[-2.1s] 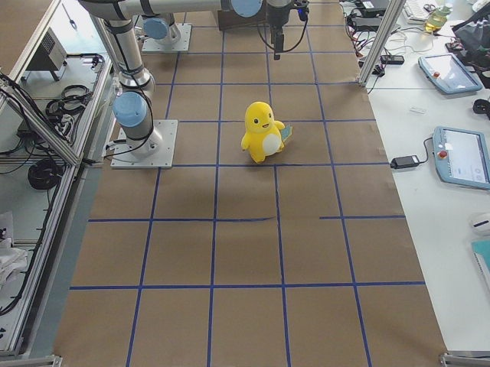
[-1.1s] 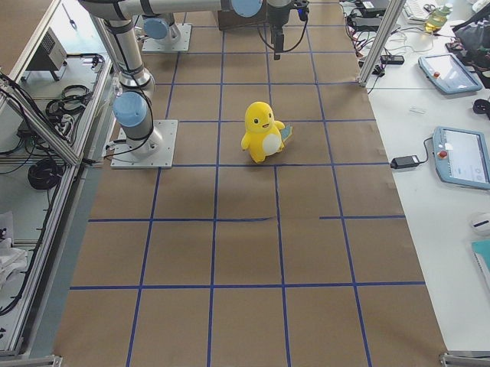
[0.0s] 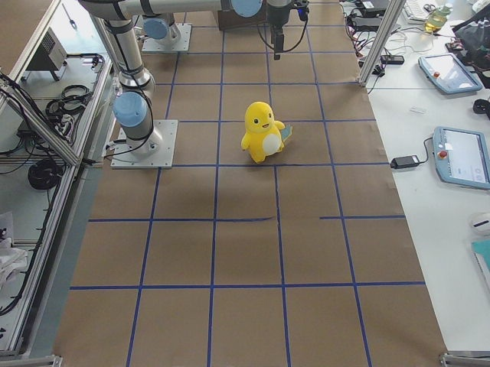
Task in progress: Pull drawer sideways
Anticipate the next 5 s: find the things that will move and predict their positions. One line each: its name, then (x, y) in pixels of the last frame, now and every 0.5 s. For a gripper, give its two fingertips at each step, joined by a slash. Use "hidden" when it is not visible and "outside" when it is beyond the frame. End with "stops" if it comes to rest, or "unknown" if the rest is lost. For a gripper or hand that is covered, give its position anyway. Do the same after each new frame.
robot's left gripper: outside outside/(257, 3) outside/(257, 7) outside/(253, 10) outside/(254, 6) outside/(254, 6) outside/(255, 6) outside/(255, 4) stops

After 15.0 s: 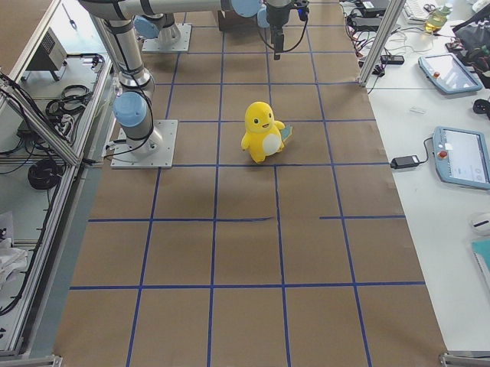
robot's left gripper: (261, 5)/(260, 10) (260, 7)/(260, 11) (260, 7)/(260, 11) (260, 3)/(259, 13) outside/(263, 13) outside/(268, 12) outside/(266, 4) outside outside outside outside

